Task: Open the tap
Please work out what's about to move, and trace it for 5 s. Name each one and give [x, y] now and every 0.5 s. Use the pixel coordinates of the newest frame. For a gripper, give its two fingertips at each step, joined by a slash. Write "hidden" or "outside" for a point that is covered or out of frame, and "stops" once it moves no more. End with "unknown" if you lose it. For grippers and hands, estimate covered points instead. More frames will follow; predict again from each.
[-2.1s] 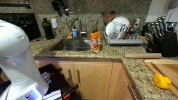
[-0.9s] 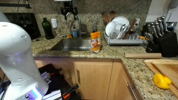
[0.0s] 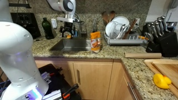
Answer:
gripper: [72, 39]/[64, 37] [71, 39]/[62, 38] [72, 38]/[64, 41] [77, 28]/[70, 32] [75, 24]/[67, 28] [83, 27]/[78, 31] [85, 28]/[81, 32] [83, 28]/[81, 33] [81, 29]/[80, 34] [84, 27]/[82, 33] [84, 28]/[82, 33]

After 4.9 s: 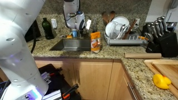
gripper: [84, 28]/[82, 34] [79, 23]/[79, 29] [80, 22]/[80, 28] [85, 24]/[84, 30] [84, 24]/[82, 30] [82, 25]/[81, 30] [84, 24]/[83, 30] [86, 24]/[85, 30] [85, 26]/[83, 31] [83, 25]/[82, 30] [82, 25]/[82, 31]

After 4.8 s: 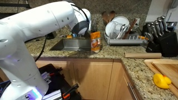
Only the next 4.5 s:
gripper: [83, 24]/[82, 30] [85, 24]/[86, 30] [91, 20]/[92, 26] [87, 23]/[86, 29] [87, 24]/[86, 30] [86, 22]/[86, 27] [85, 20]/[85, 26] [83, 19]/[83, 25] [87, 22]/[86, 28] [87, 22]/[86, 28]

